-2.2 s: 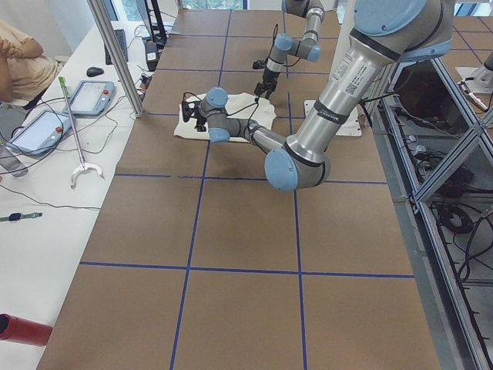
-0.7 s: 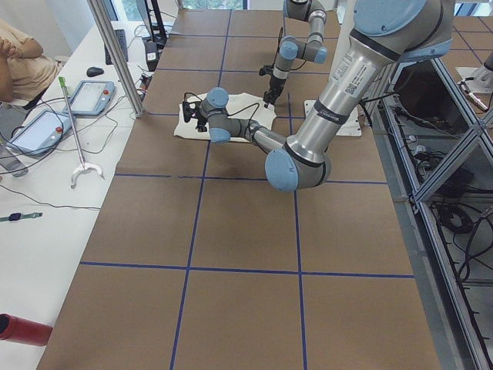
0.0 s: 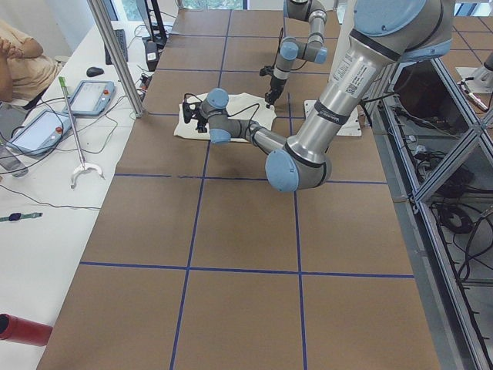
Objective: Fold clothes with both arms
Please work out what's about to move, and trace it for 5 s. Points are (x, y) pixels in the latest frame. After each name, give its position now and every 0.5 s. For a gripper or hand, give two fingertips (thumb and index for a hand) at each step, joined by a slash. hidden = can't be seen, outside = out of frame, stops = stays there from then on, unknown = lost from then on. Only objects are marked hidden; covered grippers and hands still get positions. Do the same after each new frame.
cream shirt: (228, 116) (228, 116) (228, 116) (229, 115) (229, 115) (230, 115) (230, 115) (230, 115) (238, 111) (244, 109) (237, 111)
robot's left gripper: (197, 129)/(196, 118) (197, 129)/(196, 119) (198, 128)/(197, 117) (228, 121)/(225, 110) (263, 129)/(258, 117) (271, 134)/(266, 124) (275, 138)/(270, 129) (275, 133)/(274, 132) (284, 119)/(284, 118) (284, 103)/(284, 103) (252, 105)/(252, 105)
robot's right gripper: (267, 108)/(272, 106) (269, 106)/(269, 106) (269, 104)/(269, 104) (271, 99)/(271, 99) (272, 97)/(272, 97) (272, 97)/(272, 97) (272, 97)/(273, 97) (272, 97)/(273, 97) (281, 88)/(281, 88) (279, 75)/(279, 75) (251, 76)/(251, 76)

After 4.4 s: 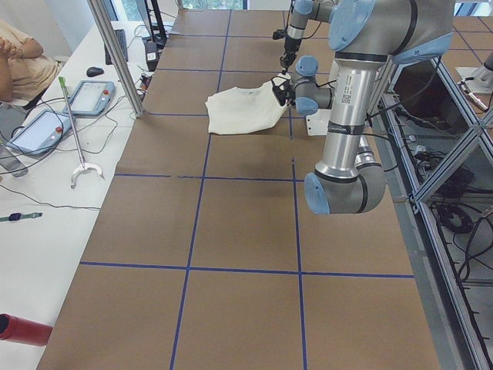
cream shirt: (246, 109) (239, 110) (232, 112) (228, 111) (226, 110) (225, 111) (225, 111) (225, 111) (225, 110) (227, 110) (229, 111)
robot's left gripper: (288, 105)/(288, 104) (262, 104)/(261, 104) (228, 111)/(228, 110) (214, 120)/(214, 119) (209, 123)/(209, 123) (206, 119)/(206, 116) (212, 126)/(209, 114) (218, 125)/(218, 124) (226, 124)/(226, 124) (238, 121)/(238, 121) (251, 123)/(251, 123)
robot's right gripper: (284, 75)/(284, 75) (258, 76)/(258, 76) (231, 81)/(231, 81) (217, 88)/(217, 88) (209, 83)/(210, 82) (207, 80)/(208, 80) (211, 86)/(211, 86) (214, 91)/(214, 91) (217, 96)/(217, 96) stops

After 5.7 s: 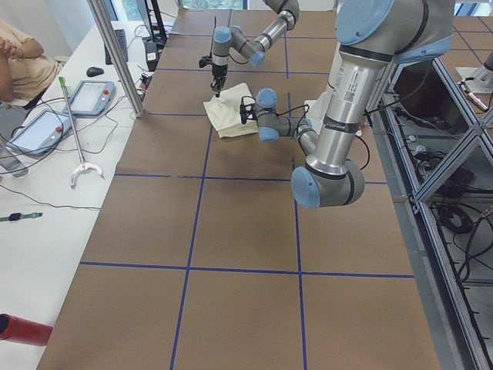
human hand on the left: (6, 42)/(11, 44) (6, 42)/(11, 44) (6, 42)/(11, 45) (6, 42)/(11, 45) (6, 42)/(11, 45) (22, 46)/(27, 47) (39, 50)/(46, 50) (51, 52)/(57, 53) (60, 54)/(66, 56) (61, 55)/(68, 56) (63, 58)/(72, 61)
human hand on the right: (8, 46)/(2, 49) (8, 46)/(2, 49) (8, 46)/(2, 49) (8, 46)/(2, 49) (8, 46)/(2, 49) (22, 44)/(17, 48) (39, 42)/(34, 47) (48, 44)/(44, 50) (56, 46)/(51, 53) (56, 49)/(51, 55) (57, 51)/(53, 57)
robot's left gripper: (259, 124)/(259, 124) (251, 119)/(251, 119) (246, 112)/(246, 112) (240, 124)/(240, 124) (241, 137)/(241, 137) (240, 125)/(240, 125) (248, 117)/(248, 117) (257, 123)/(257, 122) (259, 127)/(259, 127) (262, 135)/(262, 135) (256, 143)/(256, 143)
robot's right gripper: (218, 97)/(218, 97) (215, 93)/(215, 93) (213, 89)/(213, 89) (213, 88)/(214, 88) (214, 87)/(214, 87) (214, 83)/(214, 83) (215, 80)/(215, 80) (215, 80)/(215, 80) (215, 81)/(215, 81) (215, 80)/(215, 80) (214, 62)/(214, 62)

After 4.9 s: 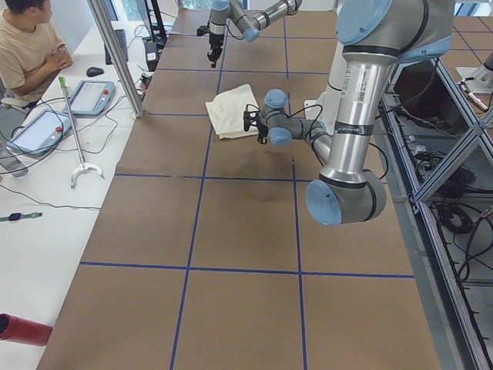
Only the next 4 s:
green-handled reacher tool: (76, 136) (76, 136) (76, 134) (76, 131) (76, 129) (75, 89) (73, 28) (116, 48) (159, 68)
human hand on the left: (63, 58)/(72, 61) (63, 59)/(71, 62) (62, 62)/(69, 66) (61, 66)/(66, 71) (60, 70)/(63, 77) (54, 66)/(57, 73) (43, 58)/(50, 63) (71, 59)/(77, 65) (99, 61)/(105, 67)
human hand on the right: (57, 51)/(52, 57) (58, 53)/(54, 59) (59, 58)/(54, 64) (59, 64)/(55, 71) (59, 70)/(55, 78) (55, 71)/(52, 78) (49, 69)/(46, 74) outside outside
robot's left gripper: (259, 141)/(259, 140) (240, 157)/(240, 157) (217, 183)/(218, 181) (206, 205)/(210, 196) (220, 228)/(227, 203) (224, 244)/(230, 219) (222, 251)/(228, 224) (224, 247)/(230, 221) (225, 247)/(230, 221)
robot's right gripper: (214, 67)/(214, 67) (214, 34)/(214, 34) (220, 13)/(220, 13) (225, 8)/(225, 4) (227, 11)/(228, 4) (227, 13)/(227, 6) (226, 13)/(226, 6) (228, 14)/(228, 7) (232, 15)/(232, 8)

